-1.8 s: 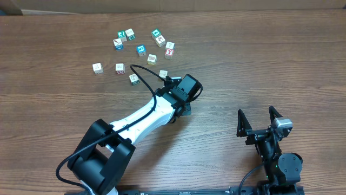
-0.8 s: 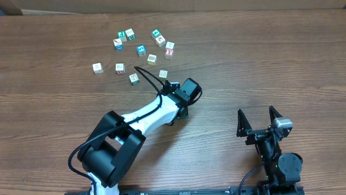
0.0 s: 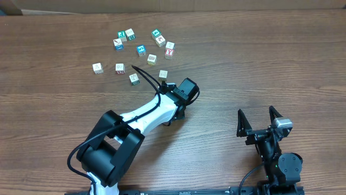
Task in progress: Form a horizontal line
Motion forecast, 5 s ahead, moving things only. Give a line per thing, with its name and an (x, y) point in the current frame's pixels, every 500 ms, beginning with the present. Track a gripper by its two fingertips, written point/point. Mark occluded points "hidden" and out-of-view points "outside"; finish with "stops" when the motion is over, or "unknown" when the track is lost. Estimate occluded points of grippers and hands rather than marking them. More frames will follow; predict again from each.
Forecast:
robot's left gripper: (166, 113)/(166, 113) (163, 114)/(163, 114) (160, 114)/(160, 114) (160, 114)/(160, 114) (169, 107)/(169, 107) (130, 23)/(152, 20) (74, 36)/(99, 26) (101, 37)/(118, 31) (115, 44)/(130, 40) (114, 40)/(126, 38) (115, 44)/(123, 42)

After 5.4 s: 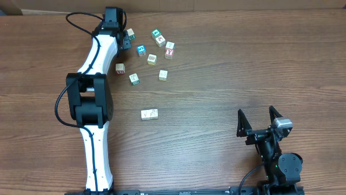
robot's left gripper: (115, 45)/(122, 43) (115, 47)/(120, 46) (97, 33)/(103, 31) (99, 69)/(105, 67) (104, 84)/(110, 83) (111, 112)/(117, 111) (120, 122)/(125, 120) (123, 122)/(128, 121) (122, 122)/(132, 120) (123, 116)/(131, 114) (123, 133)/(123, 133)

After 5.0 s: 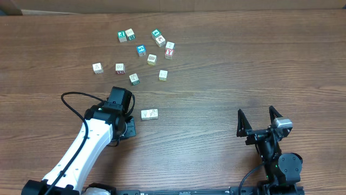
robot's left gripper: (123, 133)/(123, 133) (125, 134)/(125, 134) (129, 127)/(129, 127) (126, 133)/(126, 133) (119, 126)/(119, 126) (122, 125)/(122, 125) (124, 122)/(124, 122) (126, 118)/(126, 118) (128, 115)/(128, 115) (131, 114)/(131, 114) (129, 123)/(129, 123)

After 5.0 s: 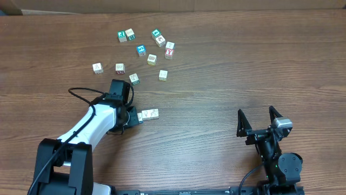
robot's left gripper: (129, 123)/(129, 123) (134, 128)/(134, 128) (136, 126)/(136, 126) (139, 125)/(139, 125) (140, 120)/(140, 120) (124, 115)/(125, 115) (127, 119)/(128, 119) (131, 119)/(131, 119) stops

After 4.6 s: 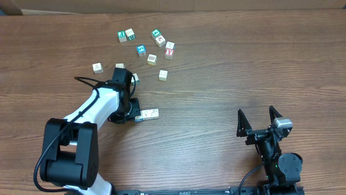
robot's left gripper: (132, 118)/(132, 118) (132, 117)/(132, 117) (132, 116)/(132, 116) (117, 87)/(117, 87) (95, 71)/(119, 60) stops
robot's right gripper: (241, 111)/(269, 107) (241, 111)/(269, 107) (241, 111)/(269, 107) (241, 111)/(269, 107) (241, 111)/(269, 107) (240, 110)/(268, 105) (233, 115)/(254, 106) (240, 99)/(262, 94) (231, 41)/(255, 43) outside outside

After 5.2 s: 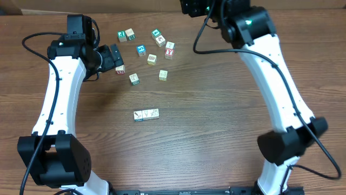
red Y letter block: (169, 54) (169, 54) (169, 54) (169, 54) (169, 54) (169, 53) (169, 53) (170, 53) (170, 53) (174, 54) (179, 55)
robot's right gripper: outside (166, 33)/(186, 30) (161, 50)/(180, 47) (167, 47)/(185, 48) (169, 48)/(180, 47) (176, 57)/(182, 57) (180, 51)/(180, 51) (177, 47)/(177, 47) (174, 47)/(177, 47) (175, 50)/(178, 50) (185, 54)/(189, 54)

